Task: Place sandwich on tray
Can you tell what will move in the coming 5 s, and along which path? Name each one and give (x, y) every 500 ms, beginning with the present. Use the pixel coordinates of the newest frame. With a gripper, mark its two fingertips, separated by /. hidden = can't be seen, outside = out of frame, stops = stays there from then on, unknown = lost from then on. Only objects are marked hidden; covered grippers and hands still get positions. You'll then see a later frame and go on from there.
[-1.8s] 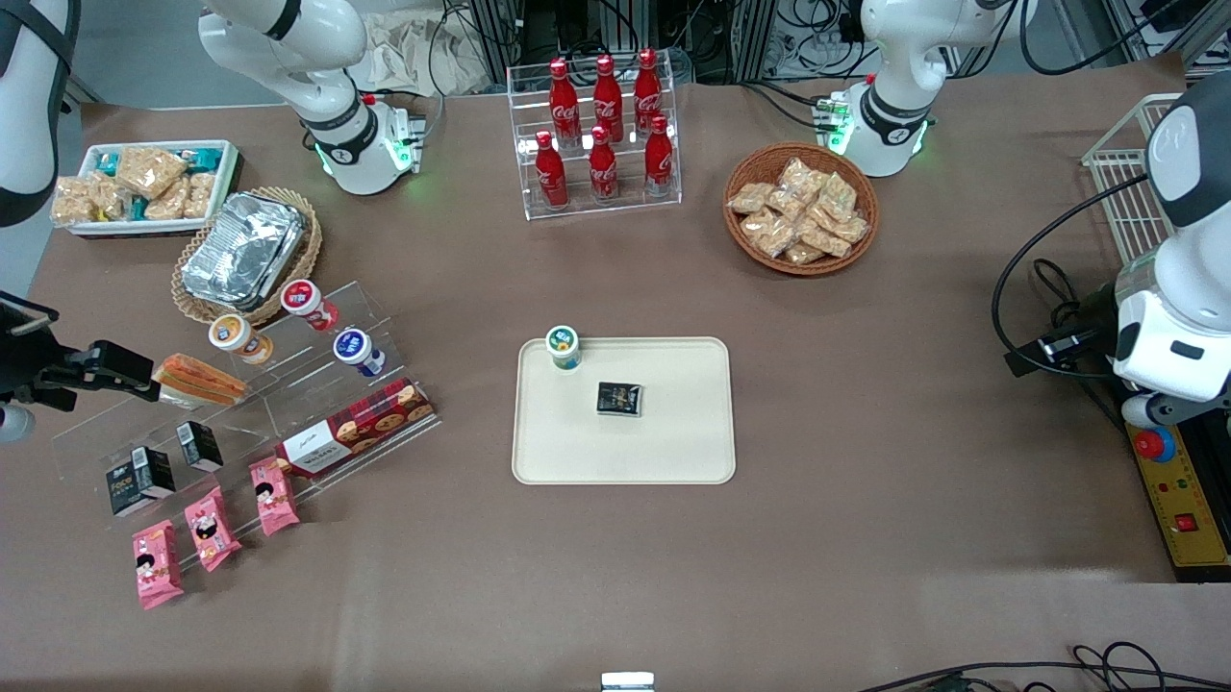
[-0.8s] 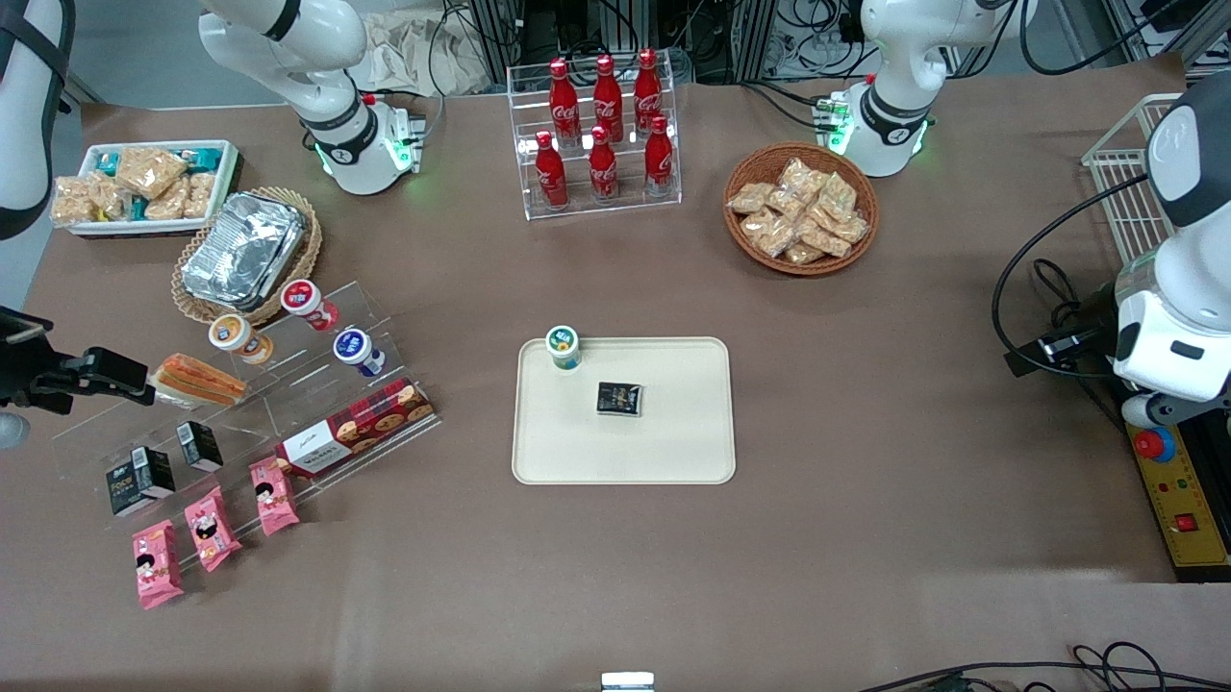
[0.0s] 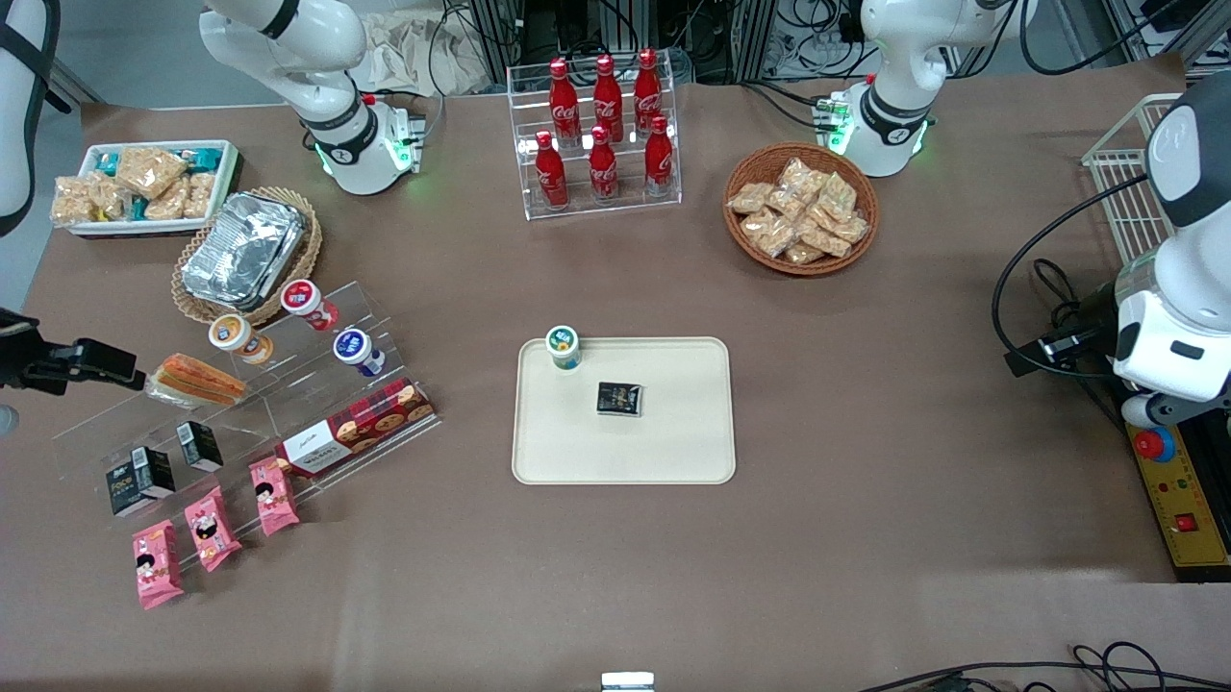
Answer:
wrapped triangular sandwich: (196, 381) (196, 381) (196, 381) (196, 381) (196, 381) (196, 381) (196, 381) (196, 381) (193, 383) (166, 392) (140, 409)
gripper: (70, 385)/(141, 381) (43, 360)/(108, 364) (48, 354)/(110, 362) (85, 346)/(138, 372) (96, 334)/(132, 380) (126, 344)/(148, 394) (151, 351)/(162, 402) (173, 350)/(179, 401) (184, 362)/(188, 393) (149, 385)/(151, 407) (119, 397)/(127, 418)

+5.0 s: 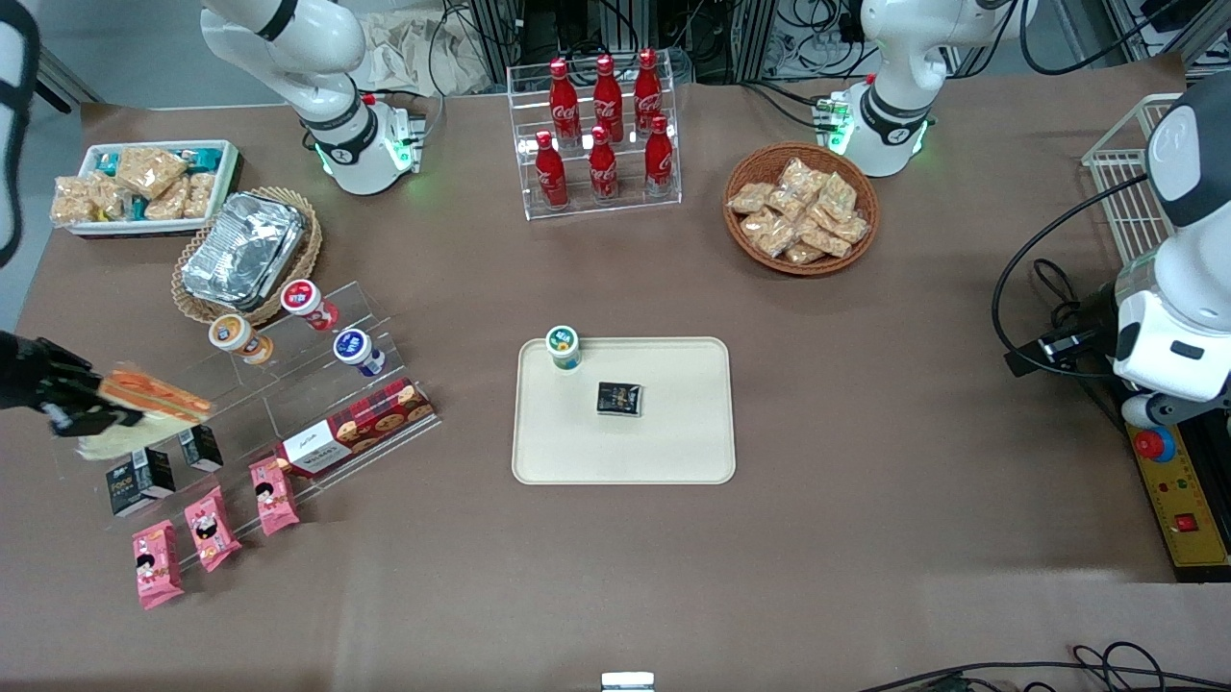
wrapped triangular sandwich: (144, 411) (280, 429) (426, 440) (500, 438) (573, 436) (612, 437) (609, 442) stops
gripper: (126, 398)/(135, 419) (262, 407)/(291, 404) (396, 414)/(423, 395) (504, 427)/(521, 405) (583, 422)/(593, 401) (586, 442)/(593, 420) (590, 450)/(596, 427) (584, 460)/(603, 415) (513, 459)/(557, 417) (369, 452)/(433, 419) (232, 434)/(304, 412)

